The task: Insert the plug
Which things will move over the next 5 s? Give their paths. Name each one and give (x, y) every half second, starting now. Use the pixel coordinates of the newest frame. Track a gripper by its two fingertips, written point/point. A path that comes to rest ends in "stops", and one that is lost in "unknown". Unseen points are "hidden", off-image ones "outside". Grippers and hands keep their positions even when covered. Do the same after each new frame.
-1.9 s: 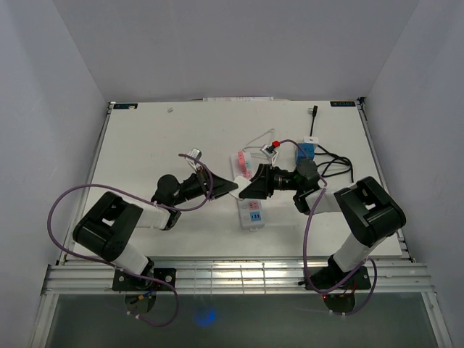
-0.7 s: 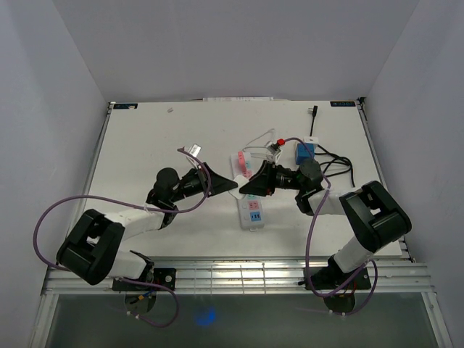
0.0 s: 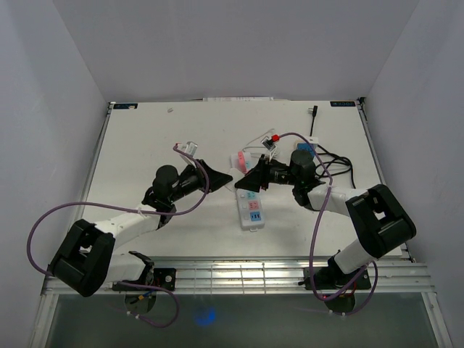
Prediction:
robot's left gripper: (229, 175)/(231, 175) (223, 172)/(226, 172) (224, 172)/(227, 172) (227, 175)/(229, 174) (225, 173)/(227, 173) (224, 171)/(226, 171) (228, 176)/(232, 175) (232, 174)/(236, 173) (224, 173)/(228, 172) (230, 181)/(235, 181) (233, 185)/(238, 185)
robot's right gripper: (235, 184)/(237, 181) (234, 186)/(236, 178) (234, 186)/(239, 178) (232, 186)/(235, 181) (233, 185)/(235, 181) (236, 182)/(243, 175) (251, 177)/(262, 174) (270, 188)/(270, 188) (258, 203)/(258, 203) (260, 195)/(260, 195) (266, 193)/(266, 193)

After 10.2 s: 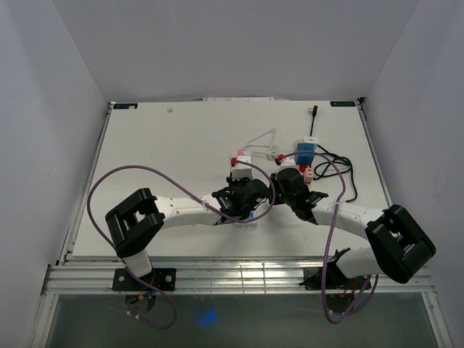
white power strip with colored sockets: (244, 189) (244, 189) (244, 189) (244, 189) (243, 189) (240, 190) (236, 191) (232, 192) stops
robot's left gripper: (241, 184)/(246, 184) (242, 184)/(246, 184) (243, 185)/(247, 185) (244, 186)/(248, 185) (244, 185)/(248, 185) (237, 186)/(242, 185) (236, 187)/(241, 185) (225, 191)/(229, 189) (222, 192)/(226, 190) stops
robot's right gripper: (267, 192)/(267, 192) (271, 193)/(271, 193) (276, 191)/(276, 191) (275, 191)/(275, 191) (275, 192)/(275, 192) (274, 192)/(274, 192) (274, 192)/(274, 192) (271, 192)/(271, 192) (268, 192)/(268, 192) (253, 192)/(253, 192) (231, 193)/(231, 193)

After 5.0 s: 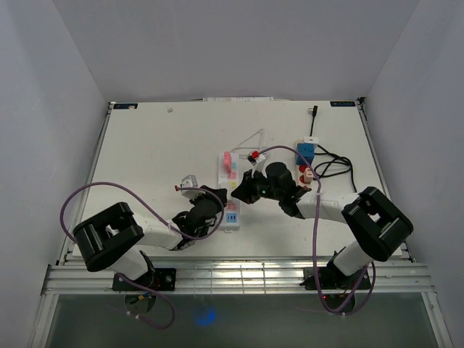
white square plug adapter: (226, 195) (226, 194) (224, 190) (225, 189) (226, 188) (227, 185) (227, 184) stops
white power strip with colored sockets: (229, 191) (229, 191) (226, 187) (227, 186) (227, 186) (229, 183) (229, 182) stops
robot's left gripper: (221, 191)/(224, 189) (221, 190)/(224, 188) (219, 186)/(221, 184) (219, 185)/(222, 183) (220, 184)/(223, 182) (222, 181)/(225, 179) stops
robot's right gripper: (232, 193)/(232, 193) (228, 185)/(228, 185) (228, 187)/(228, 187) (227, 197)/(243, 191) (223, 212)/(243, 205) (222, 213)/(243, 208) (217, 211)/(238, 205) (224, 211)/(245, 206) (224, 208)/(246, 201) (238, 178)/(257, 174) (236, 180)/(242, 178)

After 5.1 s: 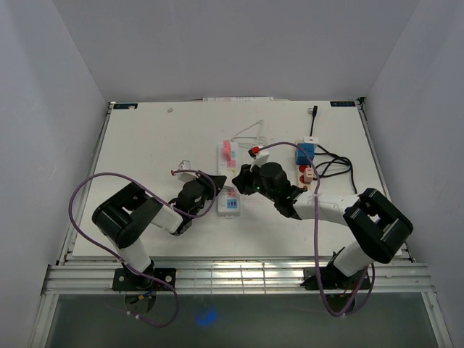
white square plug adapter: (228, 181) (227, 182) (223, 182) (220, 181) stops
robot's left gripper: (222, 179)/(224, 177) (221, 179)/(223, 177) (219, 179)/(220, 177) (217, 179)/(219, 177) (214, 177)/(215, 175) (211, 178)/(215, 174) (206, 181)/(213, 175) stops
robot's right gripper: (233, 180)/(238, 178) (228, 177)/(228, 177) (226, 176)/(226, 176) (224, 176)/(224, 176) (223, 176)/(223, 176) (225, 176)/(225, 176) (224, 180)/(224, 180) (221, 172)/(221, 172) (222, 180)/(222, 180) (220, 175)/(220, 175) (215, 168)/(215, 168)

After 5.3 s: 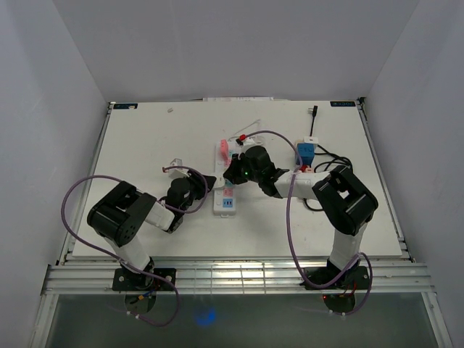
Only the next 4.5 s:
robot's left gripper: (210, 181)/(215, 178) (214, 183)/(220, 179) (217, 183)/(223, 180) (218, 184)/(224, 180) (219, 183)/(225, 180) (218, 181)/(224, 177) (218, 180)/(224, 177) (216, 181)/(222, 177) (216, 179)/(220, 176) (214, 179)/(218, 177)
robot's right gripper: (223, 175)/(223, 175) (227, 176)/(233, 175) (237, 179)/(251, 178) (229, 187)/(244, 185) (231, 183)/(243, 184) (231, 178)/(241, 180) (229, 177)/(240, 179) (228, 177)/(238, 179) stops

